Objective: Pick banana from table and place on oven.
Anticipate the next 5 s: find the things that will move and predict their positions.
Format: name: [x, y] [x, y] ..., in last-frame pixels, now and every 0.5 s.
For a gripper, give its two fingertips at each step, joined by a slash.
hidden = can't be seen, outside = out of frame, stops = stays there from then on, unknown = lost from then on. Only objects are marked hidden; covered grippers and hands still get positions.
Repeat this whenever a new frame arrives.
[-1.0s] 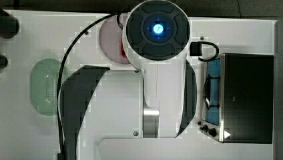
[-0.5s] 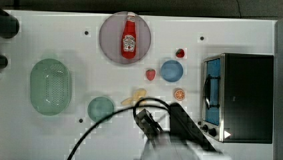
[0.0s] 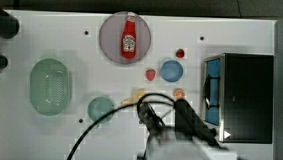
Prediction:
peeled yellow banana: [137, 98] [137, 98] [137, 98] hidden hidden hidden hidden [160, 77] [206, 83] [249, 89] [258, 93]
gripper: [170, 142]/[150, 113] [161, 107]/[145, 86] [153, 104]/[140, 88] [144, 106]/[132, 93] [138, 110]/[128, 101] [134, 99]/[129, 95] [138, 94]/[132, 88] [148, 97]/[140, 88] [198, 94]/[191, 84] [248, 108]/[241, 99] [263, 114]/[255, 108]

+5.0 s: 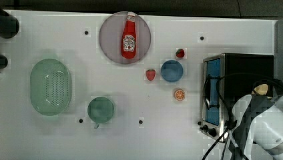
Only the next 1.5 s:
gripper: [262, 114]/[254, 108] [266, 113]/[245, 100] [265, 109]/[241, 97] [269, 96]/[240, 78]

